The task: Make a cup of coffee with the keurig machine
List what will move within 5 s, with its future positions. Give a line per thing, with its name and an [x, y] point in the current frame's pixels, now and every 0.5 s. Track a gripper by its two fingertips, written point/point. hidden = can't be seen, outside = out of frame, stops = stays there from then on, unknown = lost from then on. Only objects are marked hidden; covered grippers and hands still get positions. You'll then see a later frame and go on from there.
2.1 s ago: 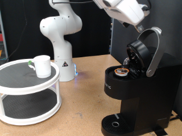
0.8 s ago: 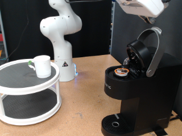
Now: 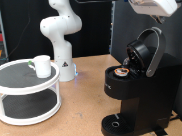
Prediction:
black coffee maker lid with silver handle: [146, 53] [145, 53] [143, 52] [136, 54] [132, 60] [137, 58] [145, 53] stops
robot gripper: [163, 22]/[160, 22] [160, 26]/[157, 26] [153, 26]/[151, 26] [139, 30]/[136, 30] [125, 40]/[123, 40] [109, 54]/[107, 53] [97, 67]/[95, 66] [108, 56]/[107, 55] [126, 40]/[124, 39] [147, 28]/[145, 28] [165, 17]/[162, 17]

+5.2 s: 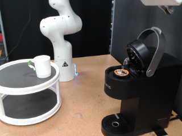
black coffee maker lid with silver handle: [146, 53] [146, 53] [144, 52] [141, 52] [134, 56] [129, 64] [129, 67] [129, 68] stops
robot gripper: [172, 12]/[169, 13] [166, 22]/[163, 22] [160, 28]/[157, 28] [153, 28]/[150, 28] [133, 35]/[130, 35] [116, 52]/[114, 52] [111, 65]/[109, 64] [109, 72]/[107, 71] [109, 73]/[107, 72] [102, 80]/[100, 79] [103, 80]/[102, 79]

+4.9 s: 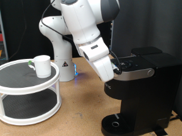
robot gripper: [103, 80]/[102, 79] [104, 80]/[102, 79] [100, 73]/[99, 71] [98, 65]/[96, 65] [94, 60]/[92, 59] [89, 55]/[88, 54] [83, 54]/[83, 52] [78, 56]/[79, 54] [70, 55]/[71, 53] [60, 53]/[61, 50] [50, 50]/[51, 47]

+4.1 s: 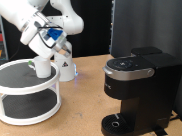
robot gripper: [68, 55]/[69, 53] [58, 52]/[59, 49] [47, 49]/[49, 46] [37, 46]/[38, 43] [29, 46]/[30, 43] [24, 42]/[25, 39] [24, 44]/[25, 41] [25, 51]/[27, 47] [25, 59]/[28, 52] [25, 65]/[30, 56] [24, 67]/[31, 56]

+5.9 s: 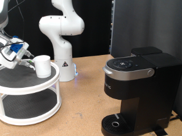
white mug with green-taped handle: [42, 66] [42, 65] [41, 63] [39, 54] [41, 54] [58, 67] [79, 72] [85, 73] [87, 81] [88, 91] [94, 98]
robot gripper: [29, 65]/[33, 58] [31, 62]/[32, 60] [29, 61]/[31, 58] [27, 51]/[29, 48] [29, 52]/[31, 48] [46, 63]/[48, 59] [66, 67]/[68, 64] [73, 69]/[75, 66] [75, 77]/[77, 73] [77, 86]/[79, 82] [83, 93]/[85, 89]

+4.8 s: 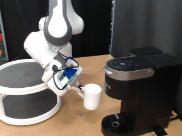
white mug with green-taped handle: [91, 96] [99, 101] [107, 106] [113, 110] [115, 113] [116, 114] stops
robot gripper: [79, 91]/[82, 88] [88, 95]/[90, 92] [95, 100]/[98, 97] [101, 104]/[104, 101] [103, 108]/[106, 103] [100, 110]/[104, 100] [94, 105]/[99, 92] [88, 95]/[93, 82] [85, 89]/[91, 76] [86, 79]/[92, 66] [88, 66]/[95, 53]

